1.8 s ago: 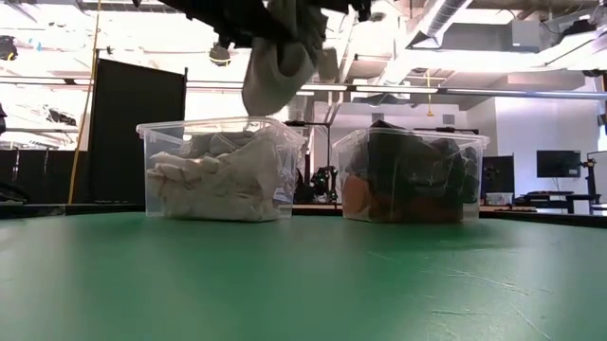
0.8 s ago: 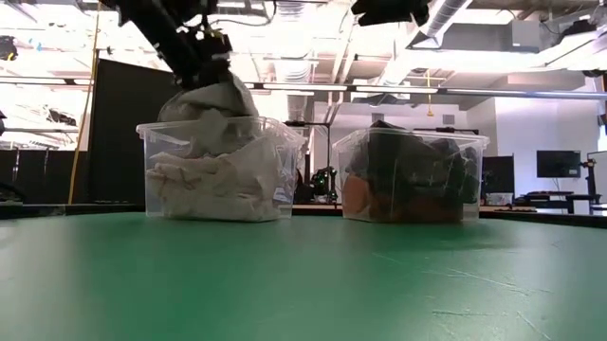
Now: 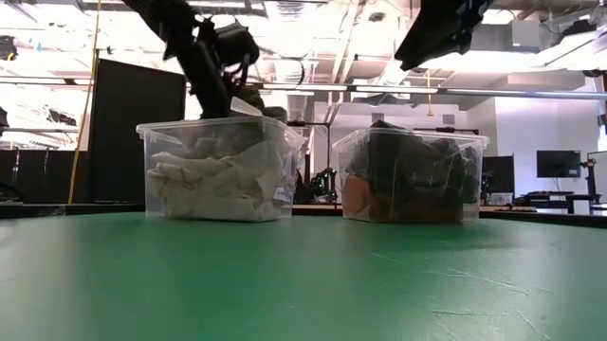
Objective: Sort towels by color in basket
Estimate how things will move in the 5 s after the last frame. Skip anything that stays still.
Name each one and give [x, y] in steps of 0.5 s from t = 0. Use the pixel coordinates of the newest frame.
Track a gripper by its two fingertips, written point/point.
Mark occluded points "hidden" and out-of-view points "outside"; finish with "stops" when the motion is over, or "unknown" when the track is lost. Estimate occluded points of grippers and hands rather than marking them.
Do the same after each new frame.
light grey towel: [237, 131] [247, 121] [246, 121] [241, 121] [238, 124] [237, 131] [235, 138] [234, 143] stops
robot's left gripper: [246, 157]/[253, 156] [255, 115]/[267, 111] [243, 79]/[254, 74] [241, 70]/[252, 63] [254, 128]/[265, 123] [255, 174]/[266, 172] [251, 124]/[262, 118] [238, 194]/[250, 195] [233, 127]/[245, 123] [220, 186]/[232, 187] [237, 145]/[250, 142]
robot's right gripper: [396, 61]/[401, 69] [397, 56]/[403, 63] [416, 57]/[425, 59] [445, 56]/[452, 56] [455, 51]/[462, 51] [460, 43]/[466, 44] [460, 38]/[466, 41] [456, 39]/[461, 40] [453, 36]/[459, 38] stops

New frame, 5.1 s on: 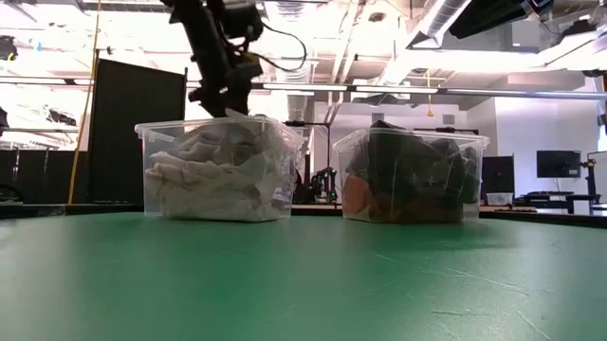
robot's left gripper: [238, 130]/[251, 126] [235, 136]/[248, 133] [238, 177]/[250, 177] [242, 99]/[251, 92] [219, 59]/[220, 48] [208, 70]/[207, 59] [208, 94]/[205, 85] [200, 56]/[194, 46] [184, 76]/[180, 67] [180, 91]/[177, 81] [180, 115]/[179, 107]
robot's right gripper: [450, 33]/[456, 35] [448, 35]/[454, 37] [448, 36]/[454, 38] [455, 38]/[460, 39] [491, 42]/[495, 45] [500, 52]/[501, 54] [490, 45]/[489, 49] [459, 13]/[457, 16] [433, 58]/[433, 59] [446, 62]/[446, 63] [448, 77]/[447, 78]

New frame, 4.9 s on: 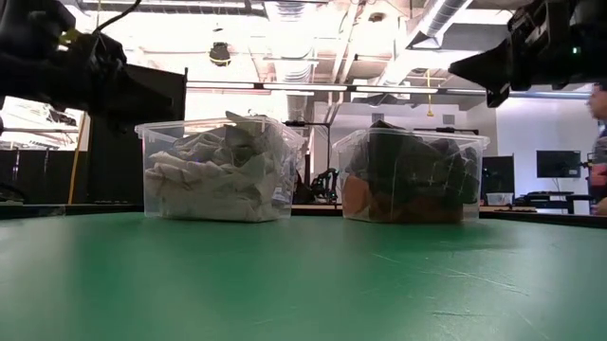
robot's left gripper: [181, 109]/[179, 100] [174, 121]/[173, 116] [171, 122]/[168, 119] [174, 117]/[172, 115] stops
robot's right gripper: [447, 67]/[447, 68] [449, 92]/[448, 93] [449, 106]/[449, 107] [463, 158]/[463, 159] stops

